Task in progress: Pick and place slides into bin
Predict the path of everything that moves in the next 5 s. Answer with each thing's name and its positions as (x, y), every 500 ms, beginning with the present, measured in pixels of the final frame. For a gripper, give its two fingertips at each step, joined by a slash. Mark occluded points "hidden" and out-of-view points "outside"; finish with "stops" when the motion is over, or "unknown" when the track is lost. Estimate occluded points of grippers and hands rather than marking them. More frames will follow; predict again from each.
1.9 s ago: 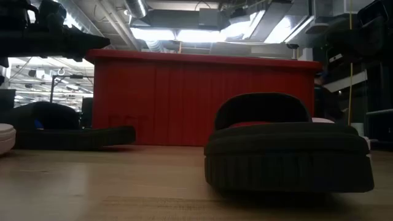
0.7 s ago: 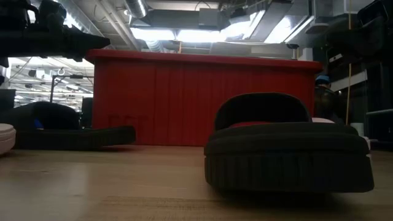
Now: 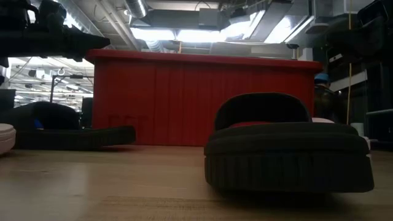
robot's left gripper: (109, 41)/(109, 41) (109, 41)/(109, 41) (109, 41)/(109, 41) (109, 41)/(109, 41) (109, 41)/(109, 41) (109, 41)/(109, 41) (105, 25)/(105, 25) (91, 7)/(91, 7) (93, 11)/(93, 11) (91, 8)/(91, 8) (90, 7)/(90, 7)

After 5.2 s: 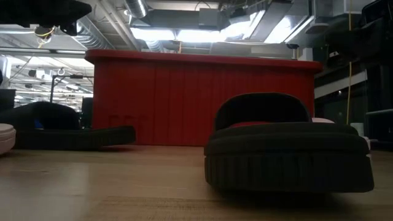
robot's left gripper: (90, 7)/(90, 7) (90, 11)/(89, 11) (87, 10)/(87, 10) (91, 12)/(91, 12) (106, 21)/(106, 21) (111, 10)/(111, 10) (111, 3)/(111, 3) (111, 0)/outside (111, 1)/(111, 1) (115, 10)/(115, 10) outside
robot's right gripper: (322, 39)/(321, 39) (322, 29)/(321, 29) (322, 25)/(322, 26) (322, 34)/(321, 34) (321, 33)/(321, 34) (322, 19)/(322, 19) (318, 10)/(317, 10) (318, 11)/(316, 13) (318, 11)/(315, 13) (316, 13)/(315, 14) (300, 9)/(300, 9)

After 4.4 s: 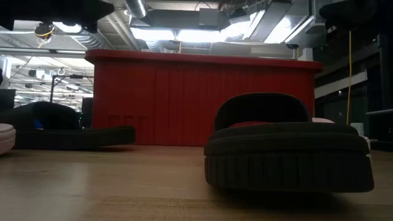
robot's left gripper: (113, 8)/(113, 7) outside outside outside outside outside outside outside outside outside outside
robot's right gripper: (318, 11)/(315, 14) (304, 16)/(303, 16) outside outside outside outside outside outside outside outside outside

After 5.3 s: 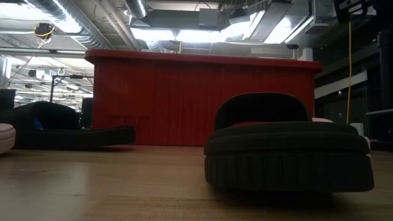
pink slide sandal: (5, 139) (5, 139) (5, 139) (5, 139) (5, 139) (7, 136) (11, 130) stops
black and blue slide sandal: (56, 130) (56, 130) (56, 130) (56, 130) (56, 130) (59, 130) (64, 130) stops

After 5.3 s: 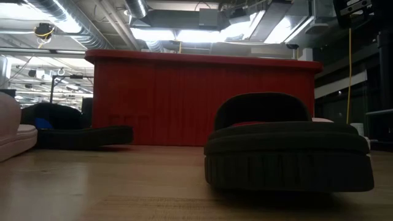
robot's left gripper: outside outside outside outside outside outside outside outside outside outside (10, 3)/outside

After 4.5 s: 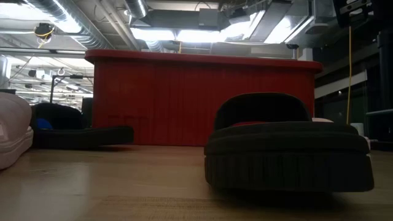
robot's left gripper: outside (10, 3)/outside (14, 46)/outside outside outside outside outside outside outside outside outside

